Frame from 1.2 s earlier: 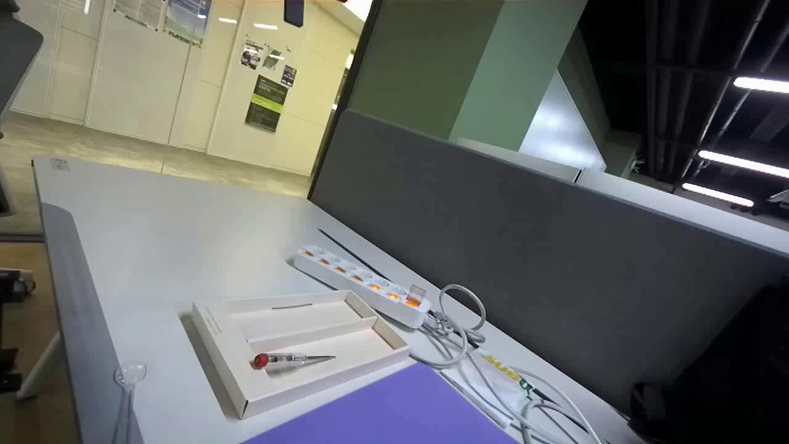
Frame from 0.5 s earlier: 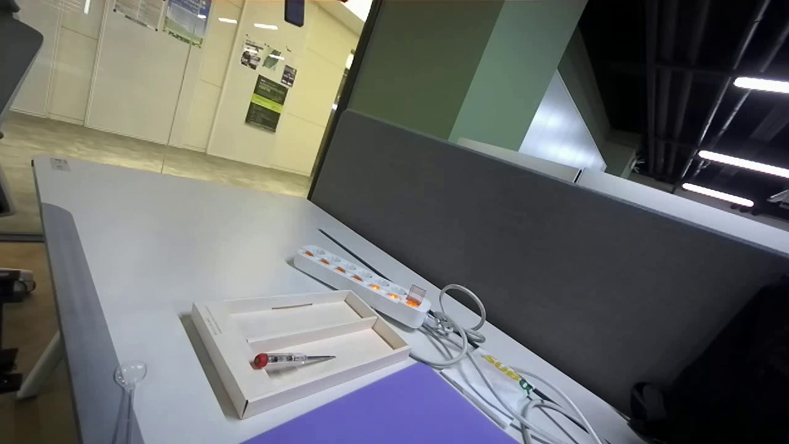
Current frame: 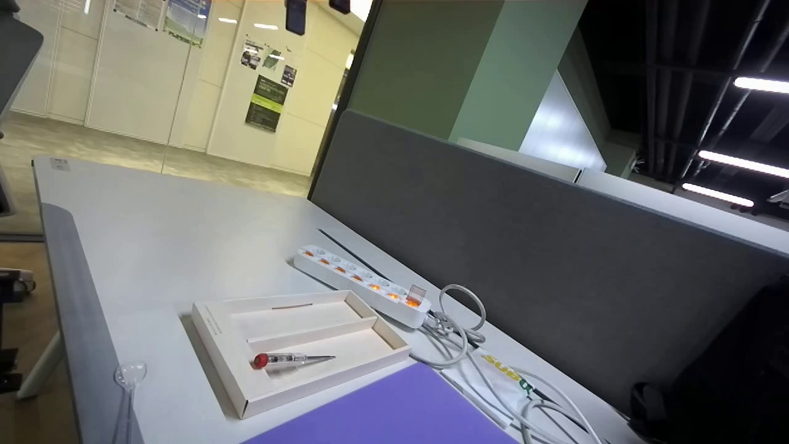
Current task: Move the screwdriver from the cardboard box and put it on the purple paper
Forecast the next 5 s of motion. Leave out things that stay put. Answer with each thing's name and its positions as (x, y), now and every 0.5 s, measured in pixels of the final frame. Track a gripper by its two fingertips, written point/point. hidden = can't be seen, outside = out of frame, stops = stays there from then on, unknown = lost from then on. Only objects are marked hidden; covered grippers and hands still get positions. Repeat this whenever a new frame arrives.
gripper: (340, 13)/(298, 33) (329, 100)/(294, 102) (310, 179)/(284, 168) (298, 204)/(277, 188) (300, 240)/(277, 212) (284, 293)/(261, 256) (258, 325)/(235, 284) (263, 348)/(244, 306) (264, 379)/(249, 332) (274, 390)/(260, 349) (272, 377)/(266, 361)

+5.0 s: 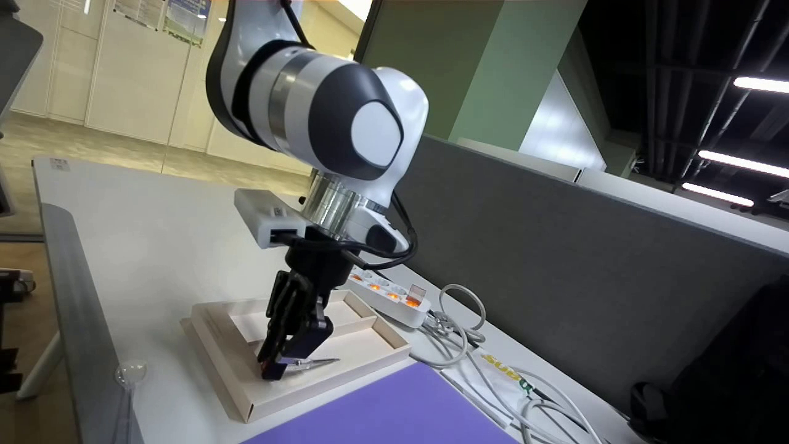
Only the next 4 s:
clear screwdriver with red cap: (297, 365) (318, 351) (351, 307) (371, 351) hidden hidden hidden (398, 437) (394, 432)
gripper: (272, 377)/(266, 361) (283, 355)/(278, 345) (323, 315)/(316, 307) (335, 359)/(328, 347) (344, 418)/(334, 402) outside outside outside/(360, 439) outside/(351, 428)

